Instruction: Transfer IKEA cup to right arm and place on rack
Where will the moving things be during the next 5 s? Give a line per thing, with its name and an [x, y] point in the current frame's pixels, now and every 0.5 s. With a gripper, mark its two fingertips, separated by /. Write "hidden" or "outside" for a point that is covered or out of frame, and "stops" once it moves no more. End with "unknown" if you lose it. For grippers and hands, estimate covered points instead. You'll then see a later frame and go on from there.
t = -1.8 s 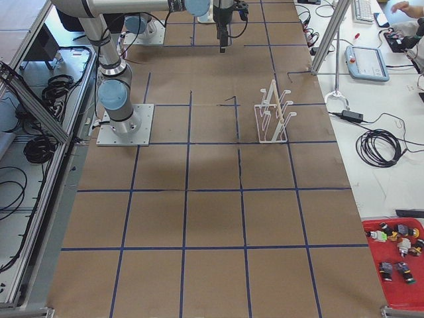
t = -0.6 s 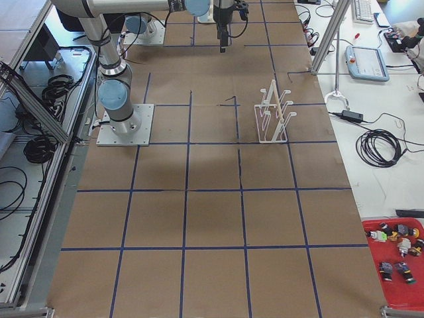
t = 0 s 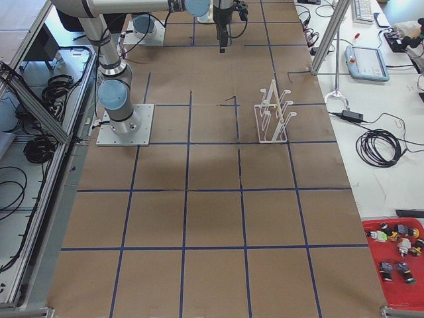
robot's left gripper: outside outside outside [228, 5]/[228, 12] [226, 8]/[226, 15] [226, 9]/[226, 16] [223, 11]/[223, 13] [226, 7]/[226, 7] outside outside outside
robot's right gripper: [219, 40]/[222, 53] [219, 40]/[222, 53] [222, 40]/[224, 52] [240, 37]/[242, 50] [251, 32]/[248, 49] [252, 26]/[246, 45] [245, 16]/[239, 36] [247, 10]/[240, 29] [249, 14]/[241, 31] stops

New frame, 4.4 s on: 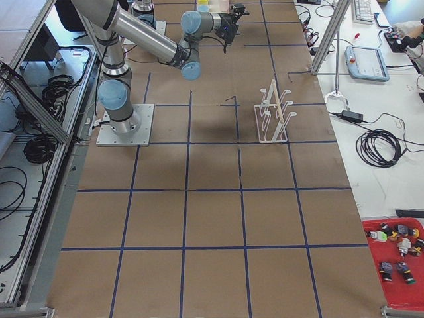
white cup: hidden hidden hidden [260, 3] [256, 8] [252, 13] [248, 17] stops
robot's left gripper: outside outside outside [255, 2]/[254, 2] [243, 14]/[243, 14] [241, 16]/[241, 16] [240, 16]/[240, 16] [239, 17]/[238, 17] [239, 17]/[238, 17] [240, 16]/[239, 16] [244, 12]/[236, 13]
robot's right gripper: [249, 15]/[240, 33] [249, 16]/[240, 33] [248, 15]/[240, 32] [248, 15]/[239, 31] [248, 15]/[239, 31] [248, 11]/[239, 27] [254, 11]/[244, 27] [256, 12]/[246, 28] [255, 14]/[247, 28] [255, 15]/[248, 26] [255, 13]/[249, 24]

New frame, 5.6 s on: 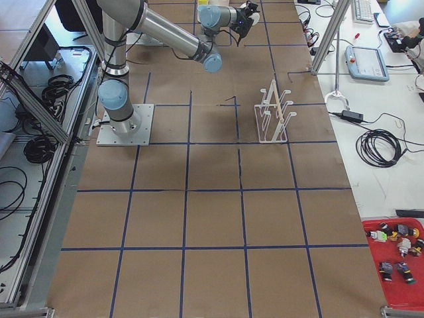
white cup: [252, 17] [269, 26] [285, 35] [290, 50] [294, 64] [295, 74] [293, 80] [291, 86] [289, 90] [287, 95] [286, 97]
robot's left gripper: outside outside outside outside outside outside outside outside outside/[205, 5] [205, 7]/[205, 14] [203, 11]/[203, 18]
robot's right gripper: [259, 13]/[252, 25] [274, 18]/[269, 32] [292, 30]/[289, 45] [300, 47]/[300, 61] [305, 58]/[306, 70] [301, 70]/[302, 81] [300, 77]/[301, 88] [298, 79]/[299, 91] [297, 74]/[298, 90] [297, 54]/[298, 72] [280, 27]/[281, 47]

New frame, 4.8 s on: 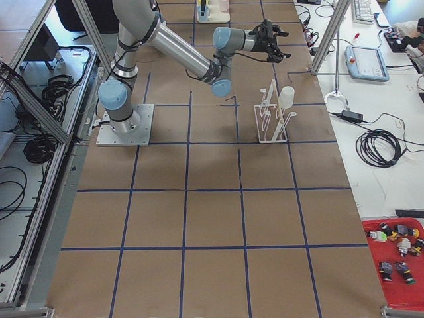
light blue cup: [203, 13] [203, 13] [207, 9] [213, 1] hidden hidden hidden hidden [260, 3] [254, 6] [249, 10]
robot's left gripper: [204, 10]/[204, 17] [203, 13]/[202, 18] [204, 15]/[204, 15] outside outside outside outside outside [252, 2]/[251, 2] [243, 10]/[243, 10] [240, 13]/[239, 13]
robot's right gripper: [288, 35]/[290, 55] [272, 17]/[270, 39] [264, 14]/[259, 34] [262, 13]/[256, 33] [263, 15]/[256, 34] [263, 15]/[256, 34] [264, 15]/[257, 33] [264, 15]/[257, 33] [264, 15]/[256, 34] [264, 22]/[255, 39] [260, 20]/[250, 36]

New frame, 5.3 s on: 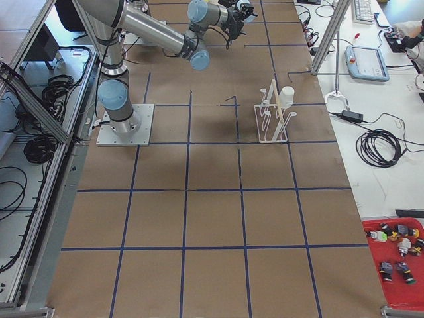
light blue cup: [246, 12] [246, 12] [246, 13] [247, 13] [247, 14] [247, 14] [247, 14] [251, 16] [258, 19] [264, 22] [277, 35]
robot's left gripper: [240, 12]/[239, 12] [240, 12]/[239, 12] [240, 12]/[239, 12] [240, 12]/[239, 12] [240, 12]/[240, 13] [240, 13]/[240, 13] [240, 12]/[240, 12] [243, 10]/[237, 12] [248, 4]/[235, 6] outside outside
robot's right gripper: [257, 17]/[247, 34] [254, 10]/[243, 26] [252, 7]/[241, 23] [252, 8]/[241, 24] [254, 7]/[243, 22] [254, 7]/[243, 22] [253, 9]/[245, 21] [253, 9]/[245, 20] [255, 9]/[247, 21] [268, 15]/[260, 28] [281, 24]/[276, 39]

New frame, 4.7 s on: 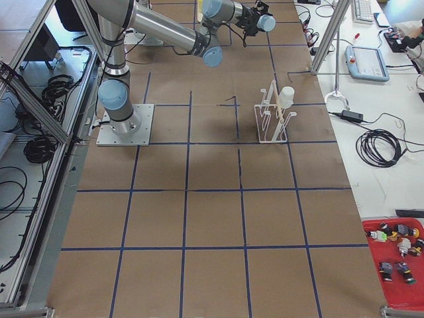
light blue cup: [266, 23] [282, 41] [298, 58] [302, 77] [303, 91] [301, 98] [299, 105] [297, 110] [294, 115] [290, 120] [290, 120]
robot's left gripper: outside outside/[260, 0] outside/[253, 1] outside outside stops
robot's right gripper: [272, 17]/[265, 31] [288, 30]/[284, 45] [303, 50]/[300, 65] [307, 74]/[307, 85] [308, 87]/[309, 97] [305, 97]/[307, 107] [303, 102]/[304, 112] [300, 101]/[301, 114] [302, 97]/[302, 112] [304, 85]/[304, 101] [292, 71]/[292, 86]

